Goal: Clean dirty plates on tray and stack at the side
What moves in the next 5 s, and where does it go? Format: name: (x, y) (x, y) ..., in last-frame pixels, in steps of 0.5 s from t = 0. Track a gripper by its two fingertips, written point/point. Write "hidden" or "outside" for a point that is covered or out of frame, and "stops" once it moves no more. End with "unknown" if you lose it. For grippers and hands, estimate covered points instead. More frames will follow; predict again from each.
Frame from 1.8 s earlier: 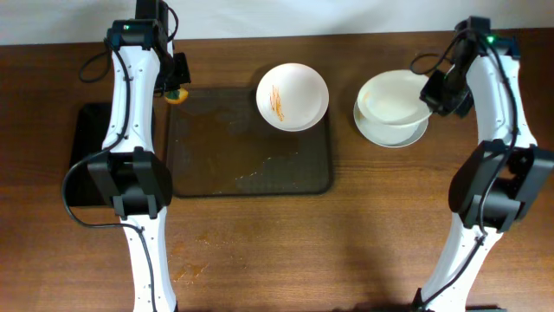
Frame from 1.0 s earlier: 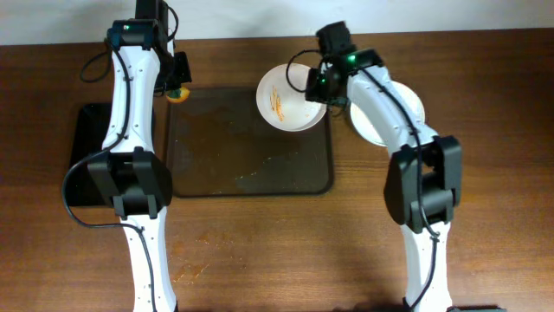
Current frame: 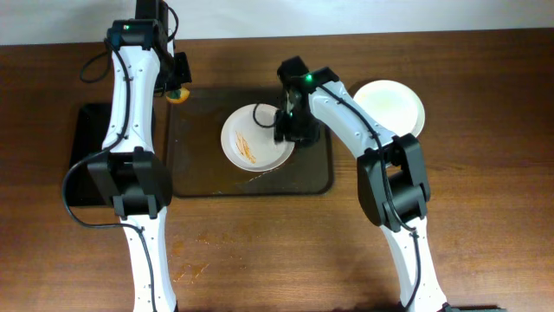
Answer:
white plate with orange stain: (257, 138) (254, 133) (250, 127) (248, 123) (247, 126) (248, 120) (241, 123) (240, 136) (243, 124) (240, 129) (238, 134)
yellow and green sponge: (177, 94) (177, 94) (181, 97) (200, 113) (231, 131) (241, 136) (226, 119) (233, 145) (238, 131) (220, 128) (215, 135)
robot's left gripper: (177, 86)/(177, 86) (177, 85)/(177, 85) (177, 86)/(177, 86) (210, 105)/(210, 105) (235, 137)/(235, 137) (243, 137)/(243, 137) (229, 103)/(229, 103) (229, 150)/(229, 150) (245, 136)/(245, 136) (215, 120)/(215, 120) (232, 125)/(232, 125)
robot's right gripper: (278, 144)/(294, 147) (285, 131)/(295, 131) (279, 135)/(281, 135) (282, 128)/(282, 128) (280, 129)/(280, 129) (281, 127)/(281, 127) (278, 127)/(279, 127) (273, 131)/(273, 131) (277, 127)/(278, 127) (273, 128)/(273, 128) (273, 129)/(274, 129)

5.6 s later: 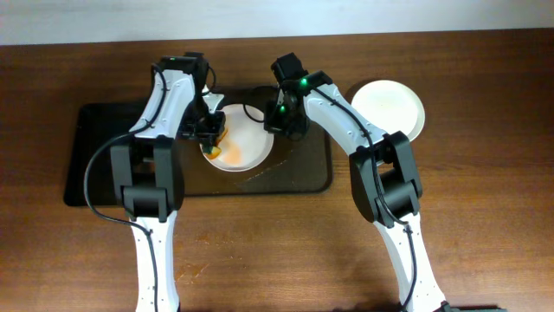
white plate with orange stain: (237, 138) (242, 134) (246, 131) (251, 127) (264, 102) (306, 102) (356, 108) (389, 113) stops
yellow and green sponge: (214, 144) (208, 128) (202, 112) (196, 96) (193, 93) (193, 92) (194, 92) (195, 91) (156, 124) (118, 156) (118, 155)
robot's left gripper: (215, 146)/(215, 146) (222, 111)/(222, 111) (196, 87)/(196, 87) (194, 88)/(194, 88) (193, 84)/(193, 84) (193, 84)/(193, 84) (193, 84)/(193, 84) (193, 83)/(193, 83) (123, 126)/(123, 126) (93, 152)/(130, 133) (86, 82)/(129, 62)
robot's right gripper: (270, 131)/(271, 131) (275, 127)/(276, 128) (267, 122)/(278, 124) (287, 124)/(287, 124) (290, 100)/(290, 100) (295, 89)/(295, 89) (368, 81)/(368, 81) (417, 119)/(429, 125) (318, 97)/(346, 99) (305, 102)/(337, 102) (403, 85)/(453, 94)

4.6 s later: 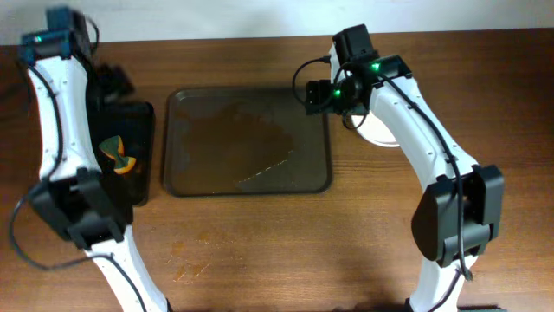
robot's left gripper: (86, 122)/(126, 103) (86, 82)/(129, 62) (86, 82)/(129, 62) (86, 82)/(129, 62) (86, 82)/(129, 62) (86, 82)/(129, 62) (85, 97)/(136, 89) (122, 187)/(172, 187) (138, 195)/(187, 199) stops
robot's right gripper: (307, 104)/(341, 104) (410, 91)/(463, 99) (438, 91)/(498, 98) (405, 172)/(452, 174) (396, 186)/(440, 188) stops

